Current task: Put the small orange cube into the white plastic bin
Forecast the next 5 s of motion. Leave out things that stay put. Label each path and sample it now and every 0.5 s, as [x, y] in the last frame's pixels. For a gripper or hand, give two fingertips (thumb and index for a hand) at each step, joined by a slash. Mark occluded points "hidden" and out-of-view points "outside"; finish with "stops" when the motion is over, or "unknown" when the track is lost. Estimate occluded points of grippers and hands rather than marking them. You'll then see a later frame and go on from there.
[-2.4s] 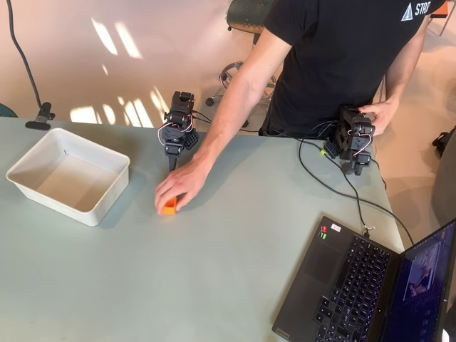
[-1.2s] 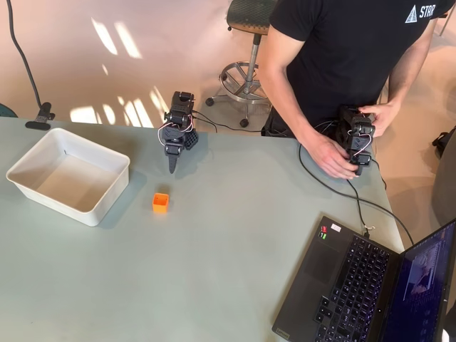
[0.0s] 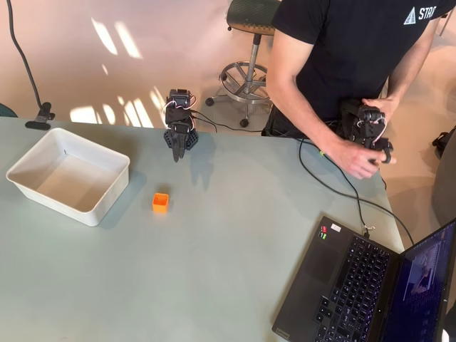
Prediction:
small orange cube: [160, 203] [160, 203] [160, 203] [160, 203] [160, 203] [160, 202] [157, 199] [130, 161] [105, 151] [90, 179] [80, 195]
black robot gripper: [176, 162]/[181, 157] [169, 175]/[172, 172] [163, 189]/[165, 185] [164, 201]/[165, 193] [163, 207]/[164, 196] [163, 211]/[163, 201] [160, 208]/[161, 199] [131, 169]/[135, 163] [107, 154]/[112, 149] [102, 159]/[107, 155] [99, 159]/[103, 156]
human hand on the left: [379, 154]/[395, 161] [376, 165]/[391, 176] [372, 178]/[385, 191] [366, 191]/[377, 205] [365, 196]/[374, 212] [361, 195]/[364, 209] [363, 185]/[366, 198] [346, 162]/[349, 173] [332, 155]/[341, 167] [334, 155]/[344, 166] [340, 148]/[349, 159]
human hand on the right: [362, 100]/[378, 120] [374, 104]/[383, 122] [383, 107]/[388, 126] [377, 110]/[390, 139] [378, 113]/[390, 144] [378, 114]/[389, 143] [375, 105]/[389, 137] [376, 101]/[378, 128] [375, 99]/[370, 123] stops

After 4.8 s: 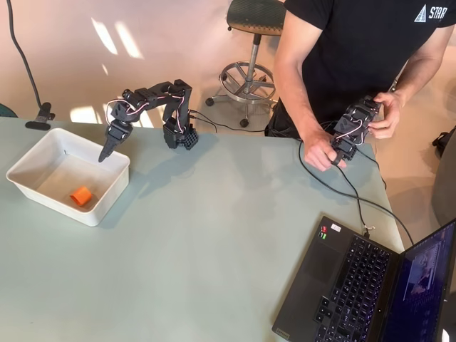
black robot gripper: [99, 162]/[103, 158] [100, 156]/[103, 154] [131, 162]/[134, 160] [163, 168]/[164, 166] [171, 173]/[172, 171] [173, 177]/[174, 174] stops
human hand on the left: [336, 155]/[346, 166] [346, 138]/[353, 148] [352, 148]/[359, 158] [357, 158]/[364, 169] [357, 160]/[369, 171] [355, 160]/[370, 171] [350, 159]/[360, 173] [348, 161]/[354, 175] [350, 167]/[356, 176] stops
human hand on the right: [374, 99]/[369, 125] [378, 96]/[369, 122] [371, 98]/[374, 127] [365, 99]/[378, 133] [362, 103]/[376, 135] [359, 107]/[373, 136] [359, 108]/[373, 135] [359, 108]/[373, 133] [359, 108]/[373, 131] [358, 107]/[372, 129] [355, 105]/[368, 123]

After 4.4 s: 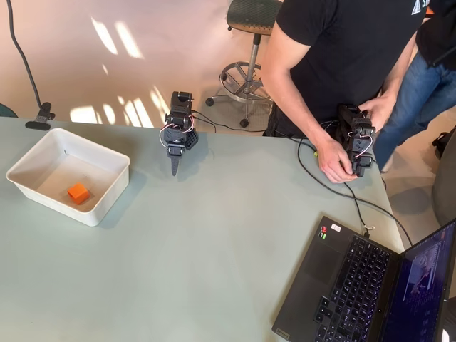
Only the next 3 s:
human hand on the right: [359, 108]/[373, 130] [356, 105]/[369, 124] stops

